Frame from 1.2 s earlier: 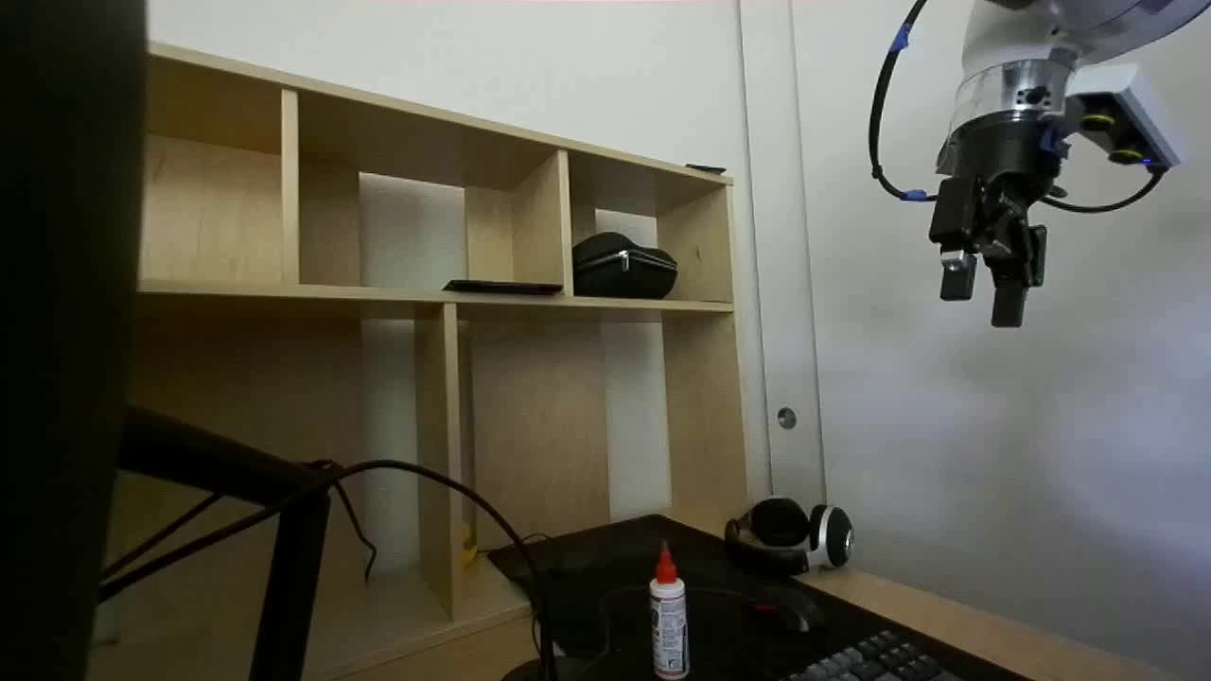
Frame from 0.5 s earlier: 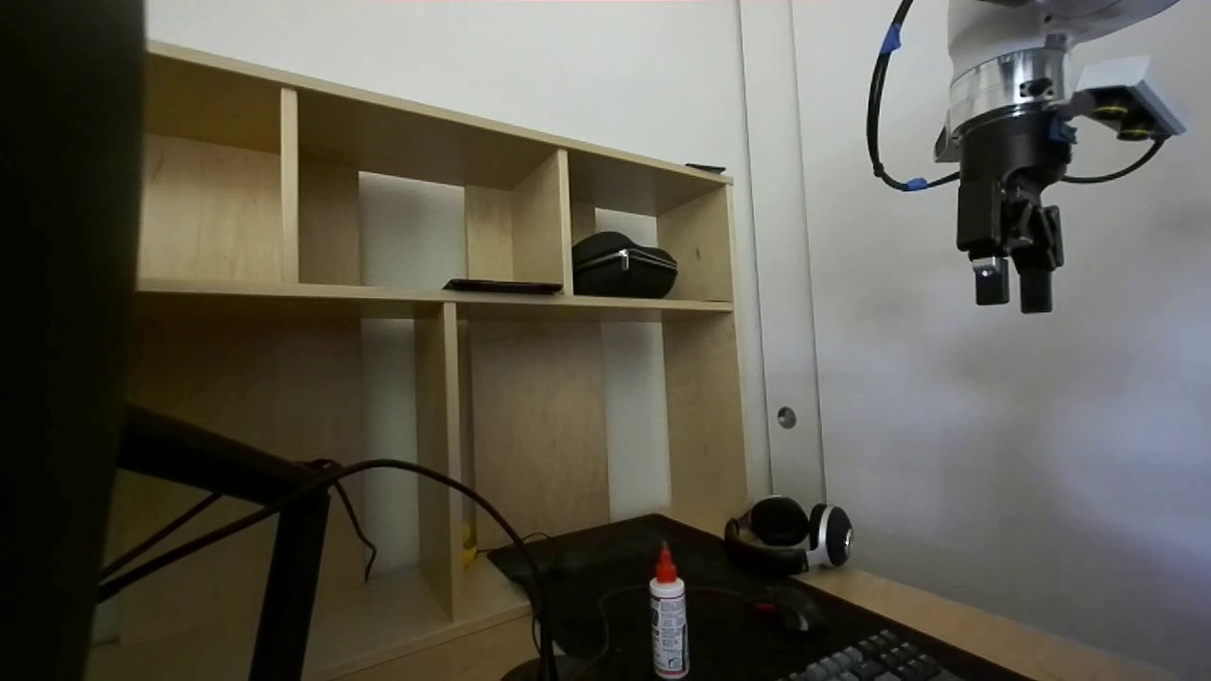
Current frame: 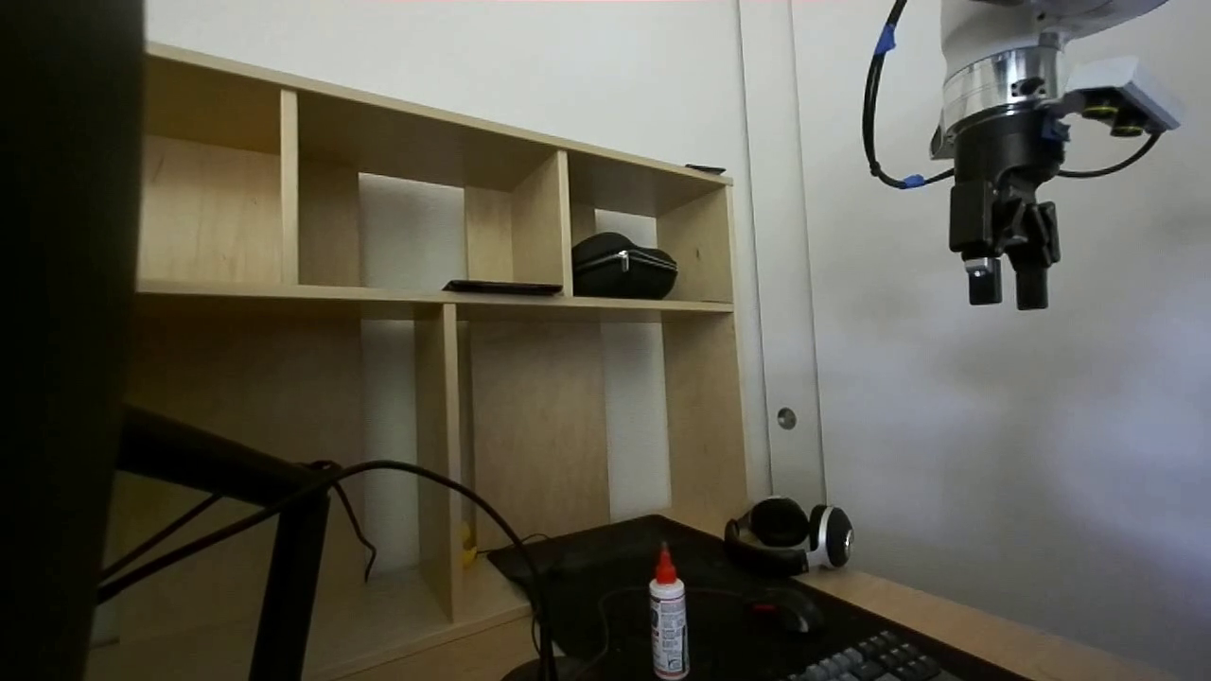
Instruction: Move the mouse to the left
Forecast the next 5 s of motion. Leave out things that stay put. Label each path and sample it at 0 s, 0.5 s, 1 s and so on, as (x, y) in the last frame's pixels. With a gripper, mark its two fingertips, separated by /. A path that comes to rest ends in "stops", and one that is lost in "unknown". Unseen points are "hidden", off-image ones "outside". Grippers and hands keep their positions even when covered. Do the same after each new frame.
gripper: (1027, 308)/(987, 304) (896, 371)/(835, 372) (880, 384)/(820, 387) (867, 506)/(820, 523) (865, 510)/(823, 532) (837, 526)/(812, 565) (825, 542)/(792, 575) (794, 576)/(752, 602) (798, 543)/(757, 566) (804, 569)/(760, 590) (806, 578)/(763, 600)

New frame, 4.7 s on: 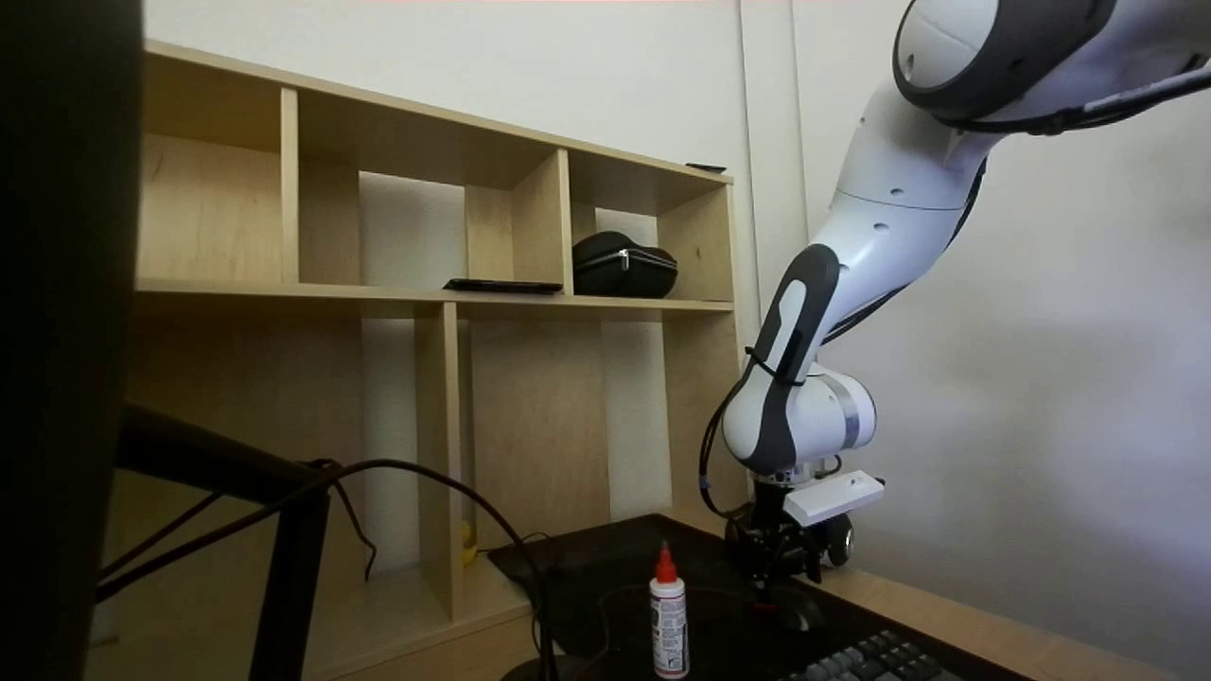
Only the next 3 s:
black wired mouse: (783, 609) (783, 609) (784, 609) (794, 592) (831, 554) (932, 609) (1033, 664)
gripper: (810, 580)/(766, 601) (809, 589)/(766, 612) (807, 602)/(772, 621) (808, 600)/(777, 616) (848, 534)/(821, 551) (989, 602)/(964, 624) (1062, 651)/(1032, 672)

